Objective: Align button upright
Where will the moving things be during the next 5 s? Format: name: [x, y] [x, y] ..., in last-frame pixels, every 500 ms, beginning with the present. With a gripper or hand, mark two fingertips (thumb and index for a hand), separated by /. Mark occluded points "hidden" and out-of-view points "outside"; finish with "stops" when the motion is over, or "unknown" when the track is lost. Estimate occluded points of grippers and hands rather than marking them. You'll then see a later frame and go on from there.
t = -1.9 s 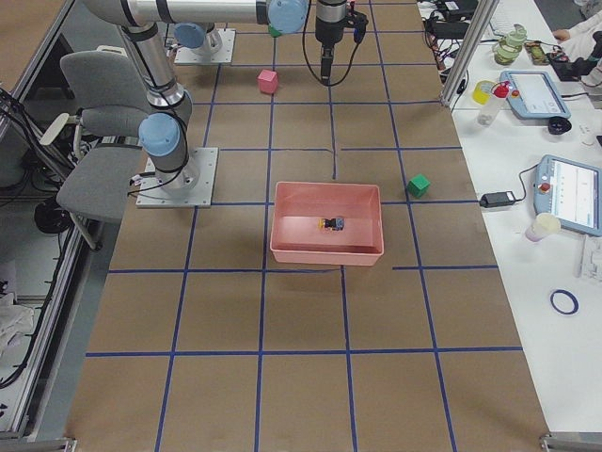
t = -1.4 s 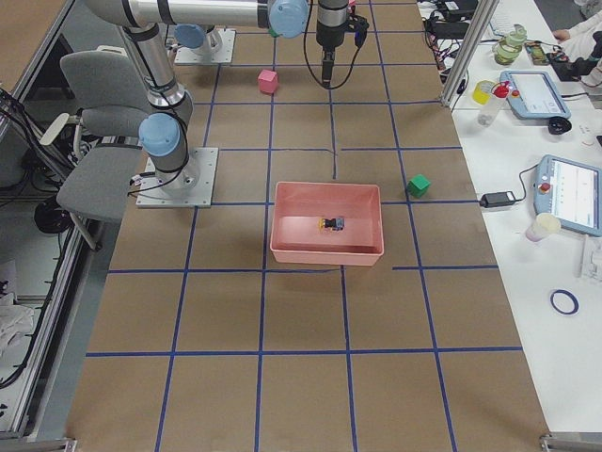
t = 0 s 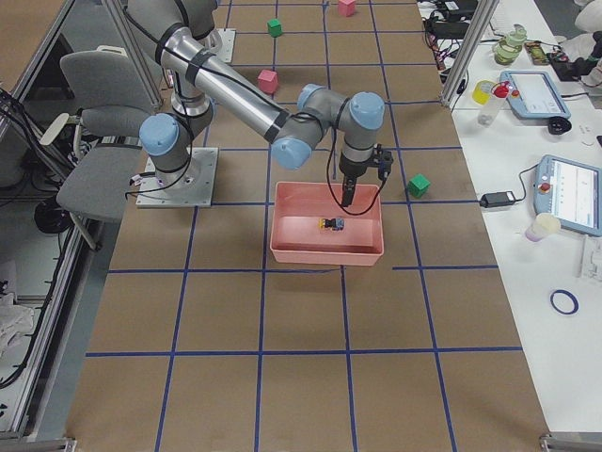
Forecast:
yellow-capped black push button: [332, 224] [332, 224] [332, 224] [332, 224] [332, 224] [332, 224] [333, 224] [334, 222] [336, 212] [343, 174] [350, 135]
robot's right gripper: [347, 182]/[344, 205] [338, 199]/[334, 221] [336, 203]/[332, 226] [338, 206]/[334, 229] [341, 210]/[338, 234] [338, 211]/[337, 235] [337, 212]/[335, 235] [336, 219]/[335, 230] [340, 218]/[340, 228] [363, 191]/[364, 201] [371, 133]/[371, 142]

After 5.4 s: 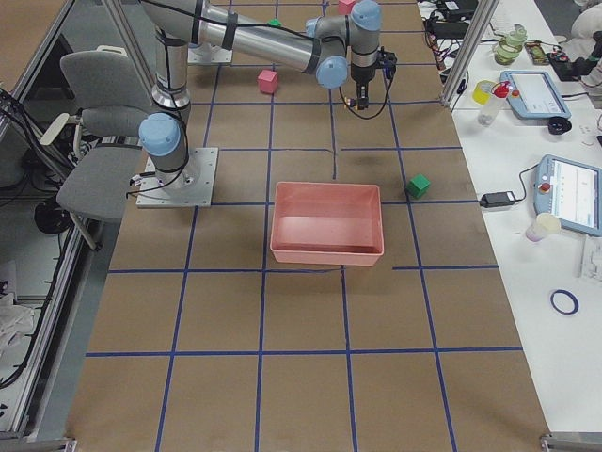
yellow-capped black push button: [357, 103] [345, 99] [333, 95] [326, 94] [323, 96] stops
human hand: outside outside outside outside outside outside [596, 35]/[593, 37] [594, 36]/[591, 38] [591, 38]/[588, 41] [588, 41]/[585, 45] [586, 44]/[583, 48]
robot's right gripper: [361, 100]/[361, 108] [343, 84]/[344, 92] [335, 88]/[336, 95] [329, 93]/[330, 100] [326, 94]/[327, 101] [325, 94]/[326, 102] [323, 88]/[326, 102] [332, 78]/[334, 95] [337, 71]/[338, 90] [337, 57]/[339, 75] [335, 50]/[337, 68]

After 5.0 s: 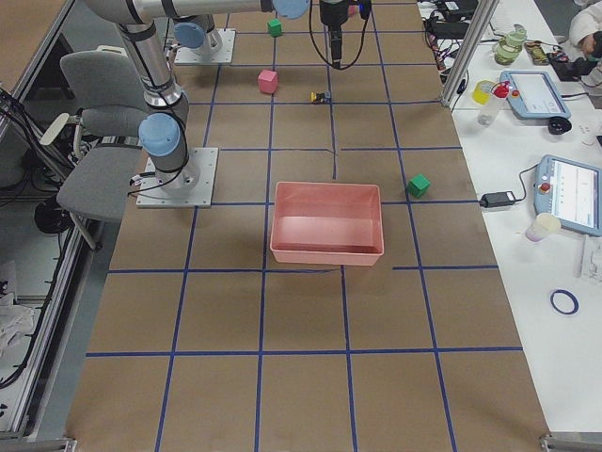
human hand: [586, 44]/[583, 48] [585, 44]/[583, 48] [585, 44]/[582, 48] [584, 44]/[581, 48] outside outside outside outside outside outside [538, 33]/[530, 32]

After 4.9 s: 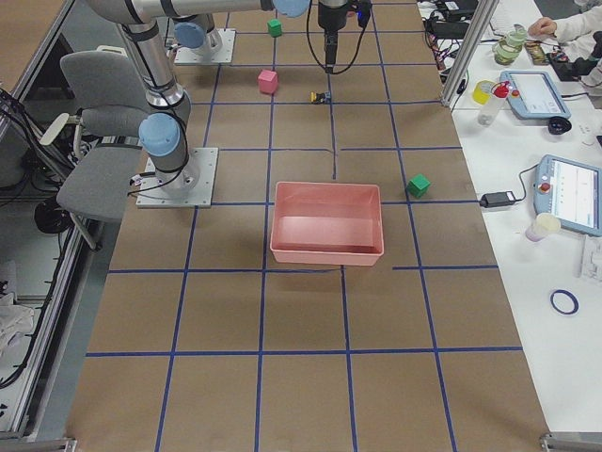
yellow-capped black push button: [321, 97] [321, 97] [321, 97] [321, 97] [321, 97] [321, 97] [321, 97] [321, 97] [323, 95] [327, 92] [332, 89]
robot's left gripper: outside outside outside [309, 11]/[312, 24] [308, 45]/[311, 58] [310, 66]/[311, 79] [315, 81]/[314, 94] [316, 86]/[315, 99] [315, 90]/[314, 103] [316, 94]/[315, 104] [325, 89]/[324, 96]

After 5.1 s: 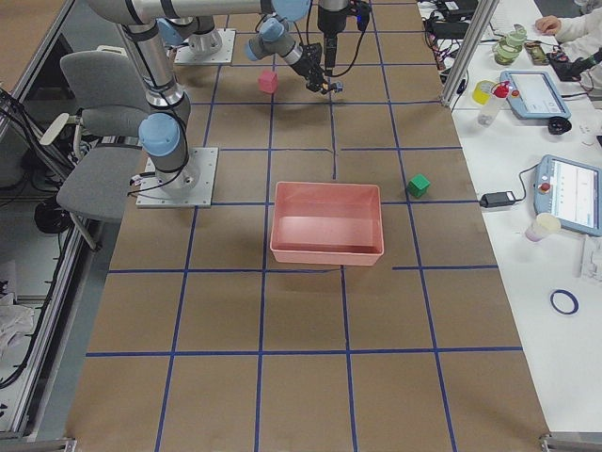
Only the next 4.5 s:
yellow-capped black push button: [333, 88] [333, 72] [330, 78] [327, 86] [328, 90] stops
robot's left gripper: [329, 85]/[328, 92] [329, 69]/[330, 76] [318, 74]/[323, 79] [322, 85]/[329, 88] [326, 88]/[333, 90] [324, 89]/[333, 93] [329, 67]/[346, 72] [321, 21]/[329, 29] outside outside

